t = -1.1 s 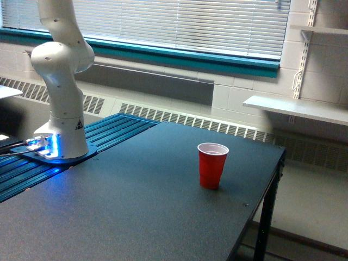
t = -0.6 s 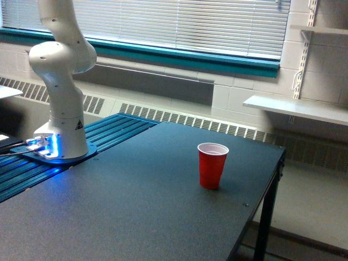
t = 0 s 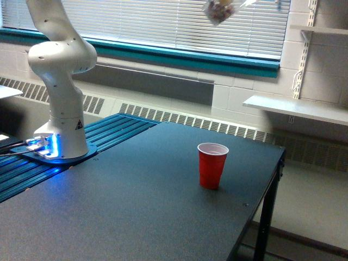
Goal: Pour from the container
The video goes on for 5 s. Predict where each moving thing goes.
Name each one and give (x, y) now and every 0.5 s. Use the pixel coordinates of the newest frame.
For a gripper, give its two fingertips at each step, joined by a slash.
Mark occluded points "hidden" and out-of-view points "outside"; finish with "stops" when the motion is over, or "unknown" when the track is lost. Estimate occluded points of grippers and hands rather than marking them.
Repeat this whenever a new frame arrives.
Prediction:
clear plastic cup: (227, 3) (212, 22) (198, 47) (201, 66) (204, 85) (210, 96) (217, 104) (224, 105) (228, 106) (224, 109) (219, 112)
wrapped peppermint candy: (226, 13) (209, 34) (196, 58) (199, 76) (203, 94) (208, 106) (215, 112) (224, 114) (228, 114) (224, 120) (218, 131)
wrapped peppermint candy: (220, 16) (203, 36) (190, 61) (193, 78) (196, 95) (202, 106) (211, 111) (221, 111) (225, 112) (221, 115) (217, 119)
wrapped peppermint candy: (228, 9) (211, 30) (197, 54) (200, 71) (203, 89) (208, 101) (214, 107) (223, 108) (229, 109) (227, 111) (222, 116)
wrapped peppermint candy: (215, 9) (198, 30) (185, 54) (189, 72) (193, 89) (199, 101) (208, 107) (218, 107) (222, 108) (219, 109) (216, 113)
wrapped peppermint candy: (219, 7) (202, 27) (189, 52) (193, 69) (197, 86) (204, 98) (212, 105) (221, 106) (225, 106) (223, 107) (219, 111)
wrapped peppermint candy: (222, 11) (205, 32) (192, 56) (195, 74) (199, 91) (204, 102) (212, 108) (221, 109) (226, 109) (225, 111) (222, 113)
wrapped peppermint candy: (216, 17) (199, 38) (185, 62) (187, 79) (190, 96) (196, 106) (204, 110) (213, 110) (218, 110) (218, 112) (215, 115)
gripper: (230, 2)/(230, 2) (209, 28)/(210, 28) (196, 53)/(197, 52) (195, 72)/(196, 71) (199, 91)/(200, 90) (207, 102)/(209, 101) (211, 109)/(213, 108) (219, 109)/(221, 108) (223, 108)/(225, 107) (222, 110)/(224, 109) (218, 114)/(220, 112)

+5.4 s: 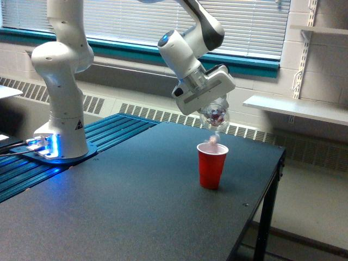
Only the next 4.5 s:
clear plastic cup: (214, 115) (208, 116) (213, 112) (219, 108) (219, 106) (218, 107) (216, 108) (217, 110) (219, 112) (220, 114)
wrapped peppermint candy: (214, 122) (204, 133) (184, 181) (178, 187) stops
wrapped peppermint candy: (219, 119) (209, 129) (191, 177) (194, 187) stops
wrapped peppermint candy: (213, 115) (206, 126) (183, 167) stops
wrapped peppermint candy: (216, 113) (208, 122) (192, 167) (184, 176) stops
wrapped peppermint candy: (220, 114) (212, 122) (198, 176) (202, 179) stops
wrapped peppermint candy: (213, 117) (207, 118) (213, 121) (219, 118) (219, 116) (218, 116) (217, 118) (217, 120) (218, 141) hidden
gripper: (216, 113)/(218, 112) (209, 113)/(211, 112) (212, 112)/(214, 110) (216, 109)/(218, 107) (217, 106)/(219, 104) (215, 107)/(217, 105) (214, 107)/(216, 106) (215, 108)/(217, 106) (218, 109)/(220, 107) (219, 111)/(221, 109)

